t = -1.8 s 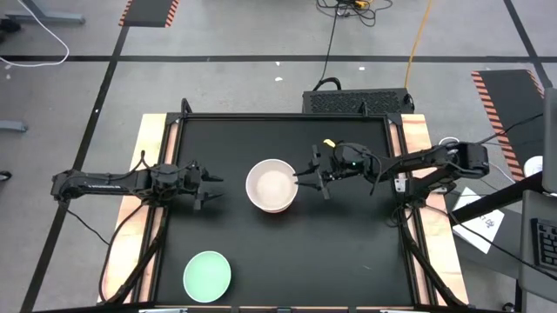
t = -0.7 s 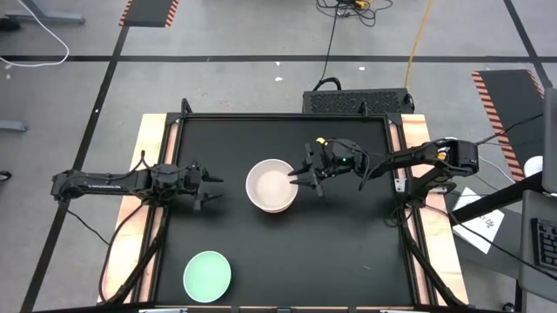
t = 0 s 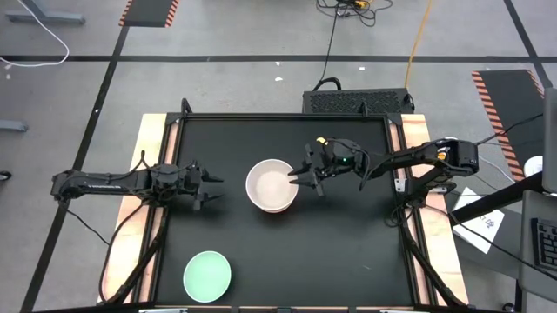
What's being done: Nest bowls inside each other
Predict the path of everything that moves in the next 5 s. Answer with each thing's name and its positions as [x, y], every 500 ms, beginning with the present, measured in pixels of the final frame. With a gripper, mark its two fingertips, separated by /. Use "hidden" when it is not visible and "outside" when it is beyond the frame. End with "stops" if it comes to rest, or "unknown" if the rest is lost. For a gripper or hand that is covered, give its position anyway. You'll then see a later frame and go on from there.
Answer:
left gripper: [224, 181]/[223, 195] [224, 181]/[223, 195] [225, 181]/[223, 196] [225, 182]/[223, 197] [225, 183]/[223, 198] [225, 183]/[223, 197] [225, 182]/[223, 197] [225, 182]/[223, 197] [225, 184]/[222, 198] [224, 195]/[217, 209] [219, 214]/[208, 227]
right gripper: [287, 175]/[289, 183] [280, 167]/[282, 176] [277, 160]/[278, 168] [273, 161]/[275, 169] [282, 167]/[285, 174] [310, 178]/[313, 186] [328, 180]/[329, 188] [335, 184]/[336, 192] [337, 189]/[339, 197] stops

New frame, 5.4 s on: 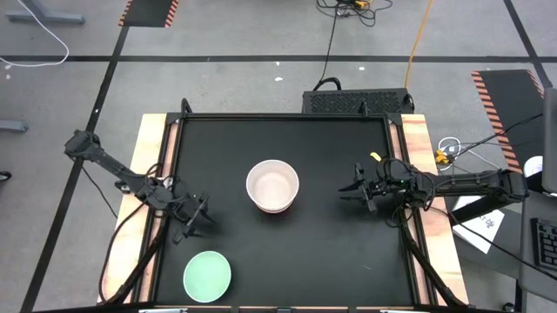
mint green bowl: [207, 276] [207, 276] [207, 276] [207, 276] [207, 276] [205, 275] [205, 268] [221, 233] [253, 194] [276, 167] [270, 163]
left gripper: [216, 223]/[203, 237] [213, 233]/[200, 246] [211, 247]/[199, 258] [210, 250]/[198, 261] [208, 253]/[200, 261] [207, 254]/[202, 259] [208, 248]/[205, 251] [224, 209]/[222, 211] [253, 168]/[251, 170] [274, 143]/[272, 146] [265, 143]/[262, 147]

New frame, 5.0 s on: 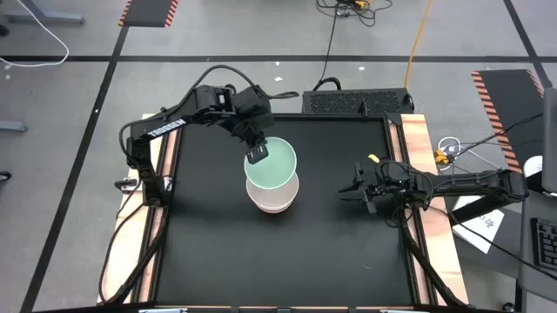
mint green bowl: [270, 163] [271, 175] [275, 179] stops
left gripper: [265, 143]/[262, 147] [265, 156]/[263, 159] [268, 160]/[266, 163] [268, 165]/[266, 168] [269, 167]/[267, 171] [269, 165]/[267, 173] [269, 163]/[266, 175] [269, 160]/[265, 176] [270, 156]/[263, 171] [259, 161]/[252, 174] [250, 174]/[247, 181]

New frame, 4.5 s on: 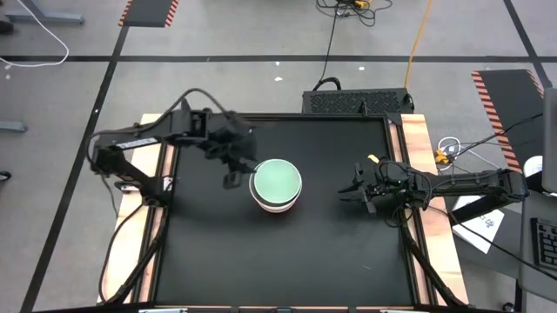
left gripper: [259, 161]/[252, 174] [250, 174]/[247, 181] [242, 185]/[241, 187] [235, 186]/[234, 188] [229, 187]/[229, 188] [224, 187]/[224, 189] stops
right gripper: [337, 191]/[339, 199] [337, 191]/[339, 199] [337, 191]/[339, 199] [337, 191]/[339, 199] [337, 191]/[339, 199] [338, 190]/[339, 197] [342, 188]/[343, 193] [347, 186]/[347, 189] [349, 183]/[349, 185] stops

